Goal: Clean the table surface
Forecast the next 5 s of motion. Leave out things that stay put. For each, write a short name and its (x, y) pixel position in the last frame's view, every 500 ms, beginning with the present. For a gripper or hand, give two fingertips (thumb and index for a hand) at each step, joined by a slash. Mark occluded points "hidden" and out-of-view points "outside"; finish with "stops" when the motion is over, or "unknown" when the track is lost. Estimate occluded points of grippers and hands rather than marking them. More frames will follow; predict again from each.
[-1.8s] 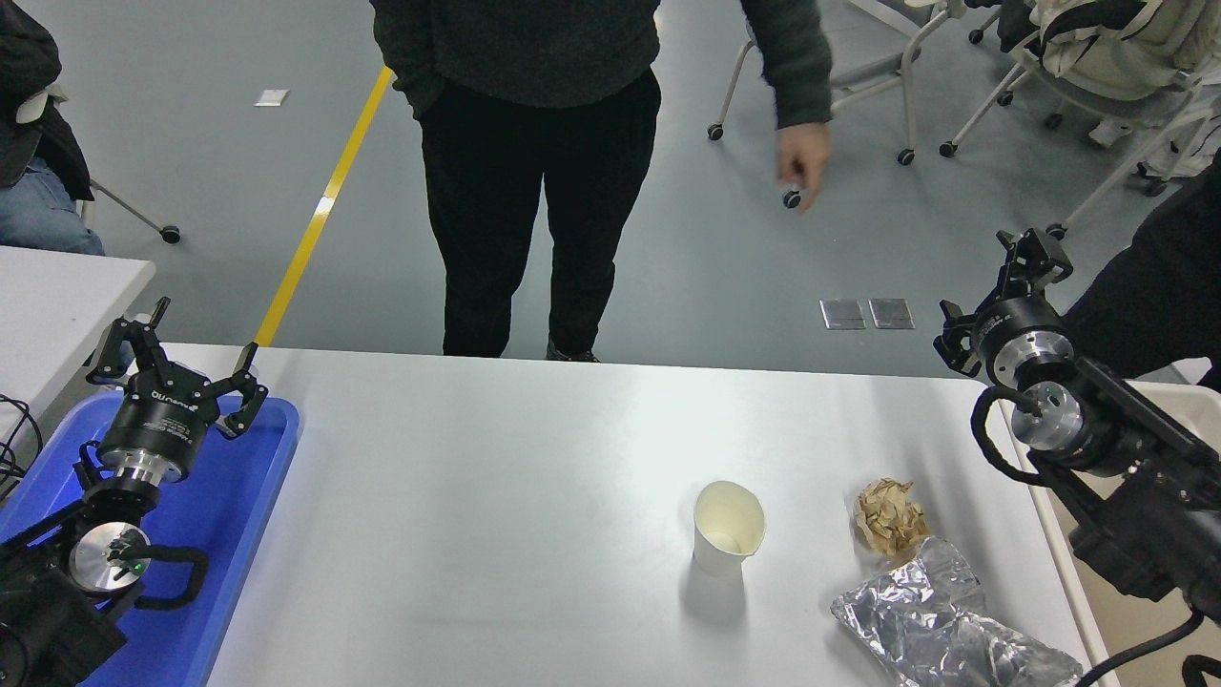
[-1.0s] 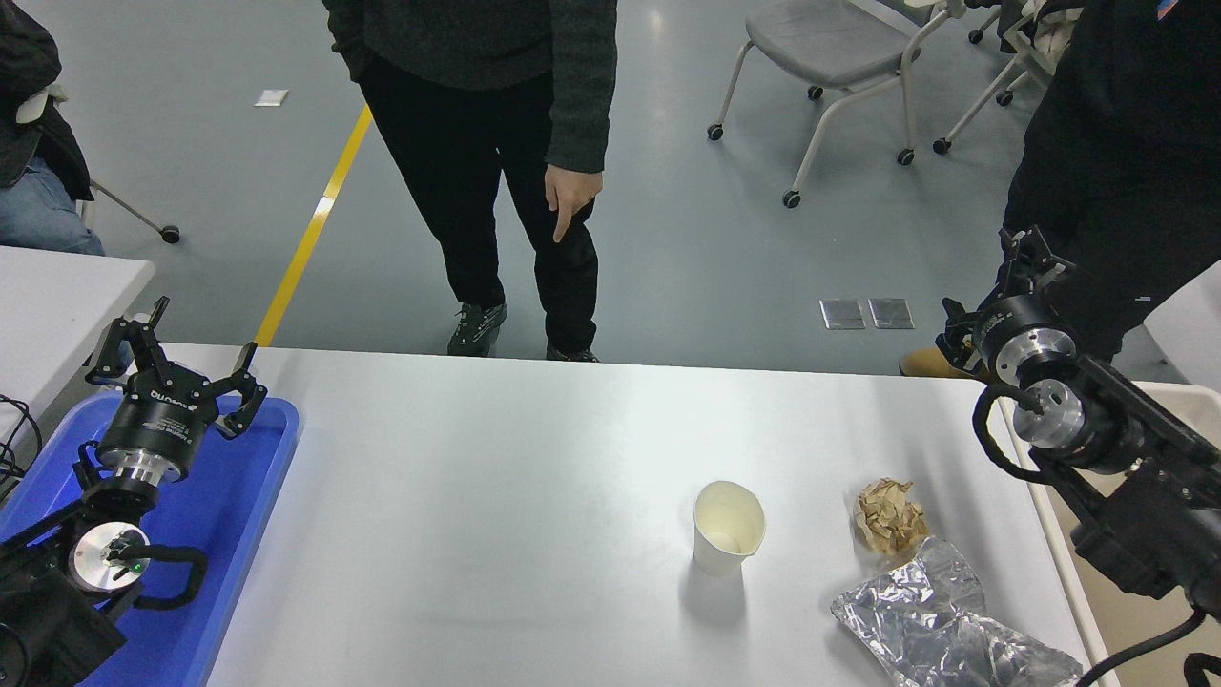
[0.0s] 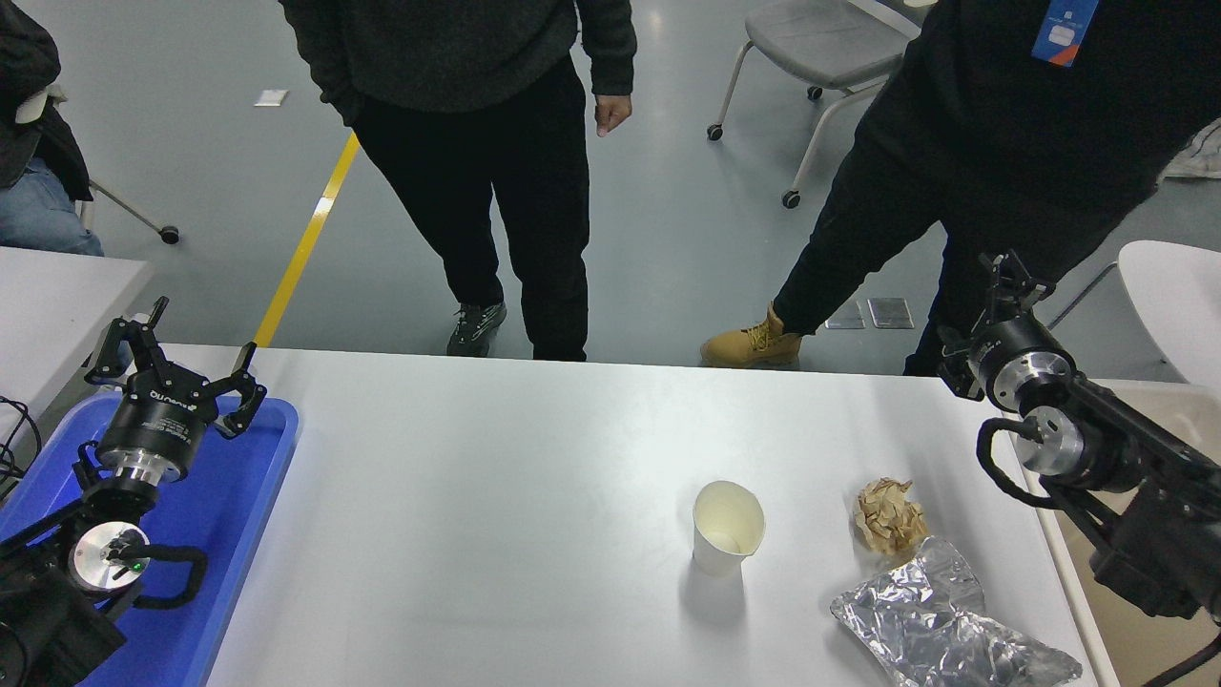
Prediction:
white paper cup: (727, 527) (727, 527) (727, 527) (727, 527) (727, 527) (727, 527) (727, 527) (727, 527) (728, 534) (728, 535) (752, 502)
right gripper: (984, 258)/(1013, 254) (980, 240)/(1007, 235) (885, 286)/(912, 277) (822, 390)/(842, 397) (801, 468)/(820, 483) (764, 496)/(783, 507) (737, 522)/(752, 532) (727, 525)/(741, 534) (732, 526)/(743, 534) (738, 523)/(747, 531) (769, 489)/(777, 496)
standing person's hand: (599, 126)/(603, 135) (591, 139)/(600, 152) (525, 129)/(536, 142) outside outside outside outside outside outside outside outside

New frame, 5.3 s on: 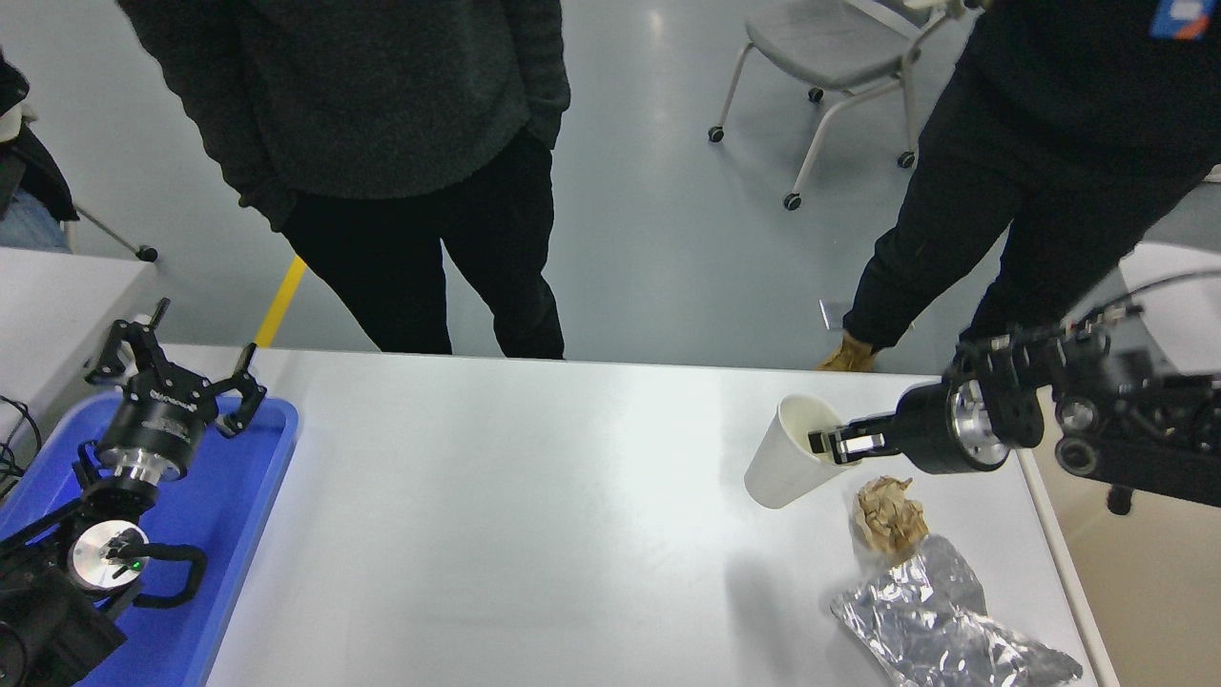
white paper cup: (794, 452) (929, 343) (1050, 277) (1164, 266) (1202, 322) (1190, 384) (1170, 434) (1152, 485) hidden hidden hidden
right gripper: (811, 441)/(820, 447) (949, 330)/(962, 336) (1077, 262)/(1094, 267) (1196, 246)/(1213, 252) outside (1190, 390)/(1196, 395) (1133, 452)/(1142, 446) (1112, 500)/(1122, 492) (1114, 490)/(1137, 471) (1141, 419)/(1161, 403) (1071, 328)/(1095, 319)

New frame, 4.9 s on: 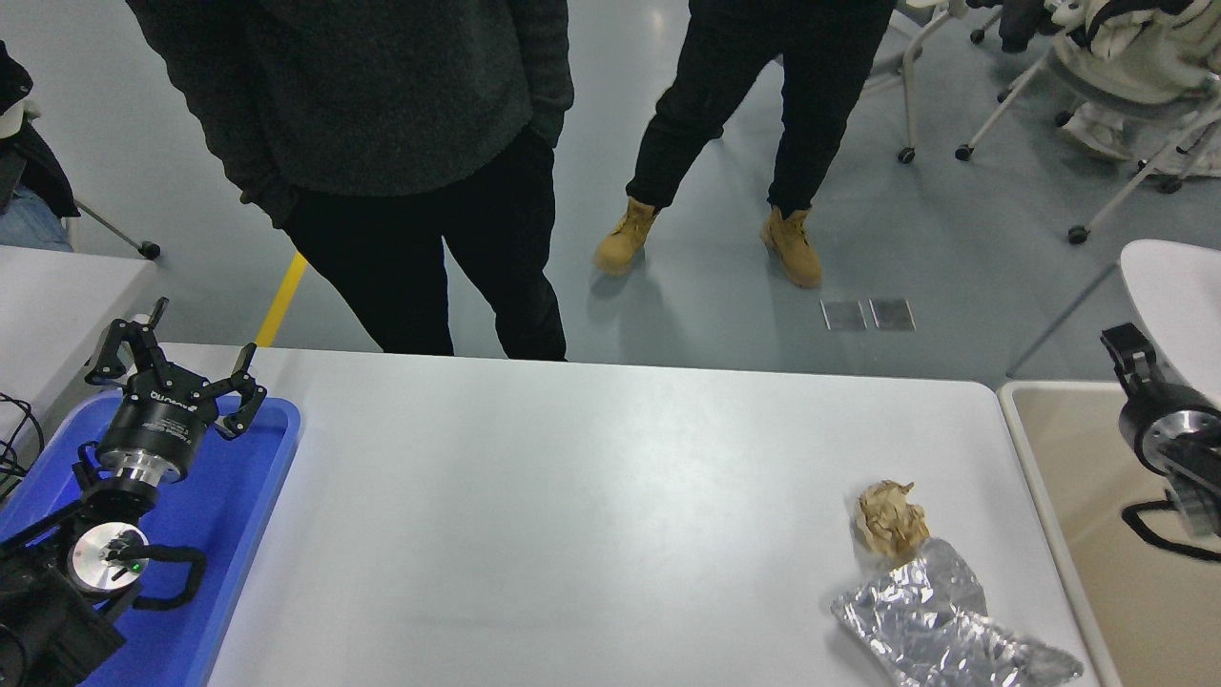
right gripper: (1105, 336)/(1127, 326) (936, 296)/(963, 289) (866, 299)/(895, 295) (869, 290)/(900, 287) (907, 291)/(938, 287) (936, 322)/(965, 318) (1028, 477)/(1049, 481) (1115, 608)/(1134, 612) (1097, 665)/(1115, 663) (1023, 672)/(1040, 661) (985, 664)/(1002, 653)

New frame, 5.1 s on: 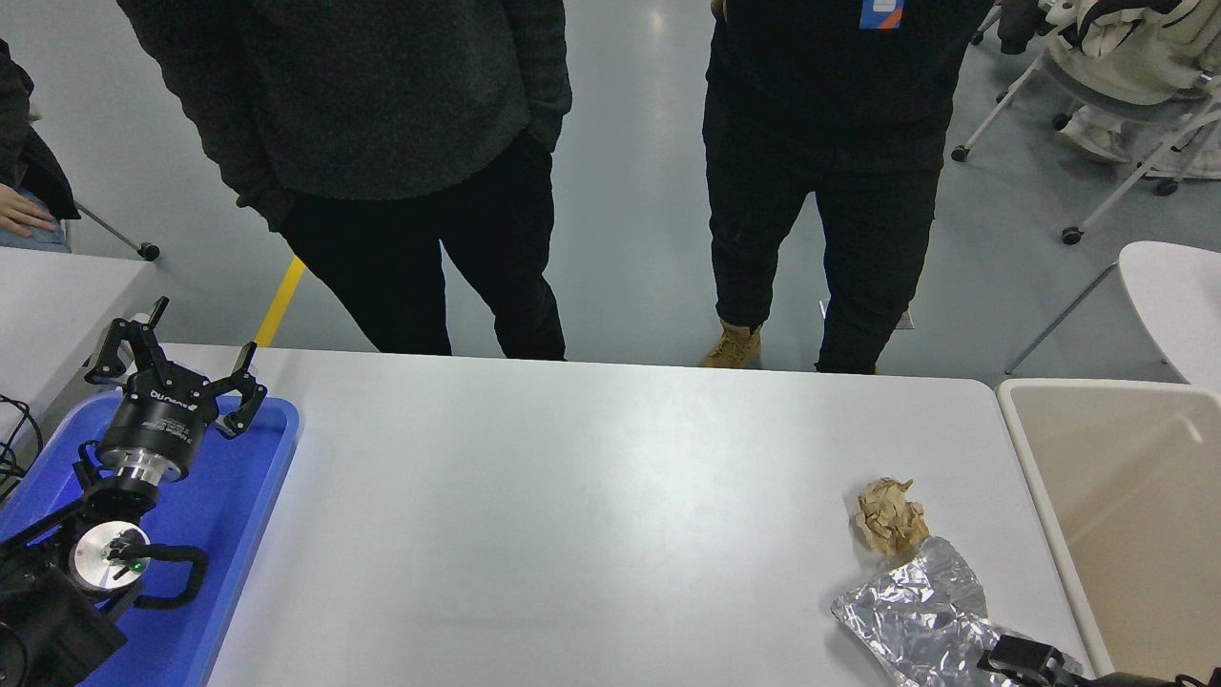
crumpled silver foil bag: (944, 622) (944, 622) (952, 641) (1003, 635) (1101, 608) (1175, 555) (1196, 488) hidden hidden (1212, 419) (1190, 450)
right gripper: (979, 662)/(996, 651) (975, 664)/(990, 653) (1029, 675)/(1039, 671) (1099, 671)/(1109, 666) (1169, 664)/(1181, 658) outside outside outside outside outside outside

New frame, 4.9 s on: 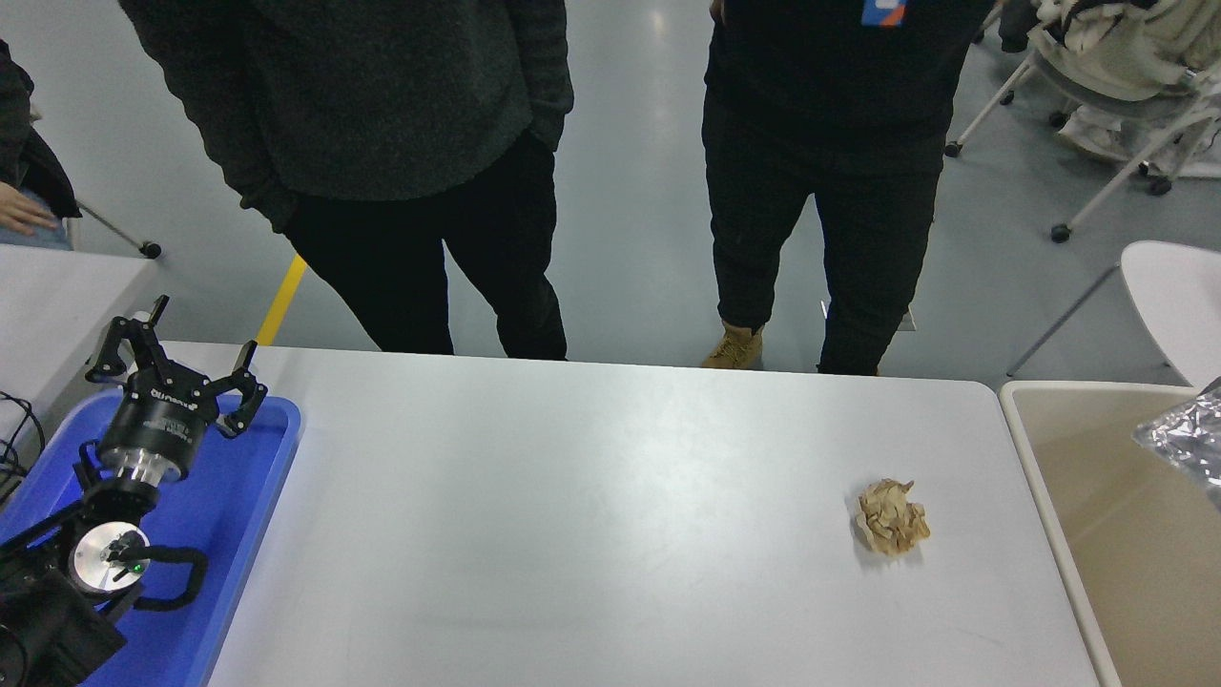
crumpled silver foil bag: (1198, 439) (1158, 494) (1134, 509) (1114, 559) hidden hidden hidden hidden hidden hidden hidden
right gripper: outside (1211, 515)/(1217, 508) (1172, 528)/(1189, 519) (1169, 508)/(1191, 499) (1130, 443)/(1154, 432) (1010, 346)/(1038, 332) (918, 317)/(951, 310) (891, 318)/(927, 314) (881, 323)/(914, 316) (839, 347)/(867, 338) (834, 438)/(847, 450)

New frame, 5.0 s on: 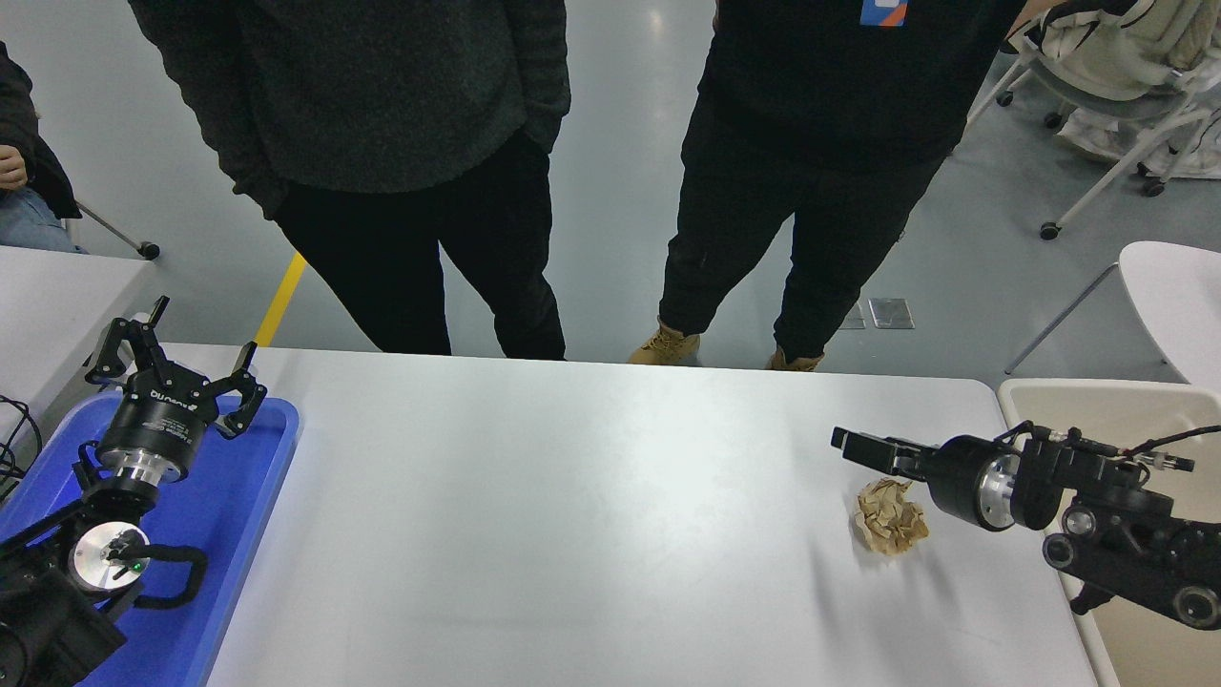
crumpled brown paper ball: (889, 519) (889, 519) (892, 519) (907, 517) (920, 516) (957, 489) (1038, 427) (1134, 353) (1171, 336) hidden hidden
right gripper: (834, 437)/(847, 448) (841, 484)/(854, 506) (844, 501)/(858, 526) (867, 513)/(884, 540) (895, 512)/(916, 537) (935, 485)/(957, 508) (1012, 422)/(1035, 440) (1101, 347)/(1126, 356) (1135, 328)/(1162, 336) outside outside

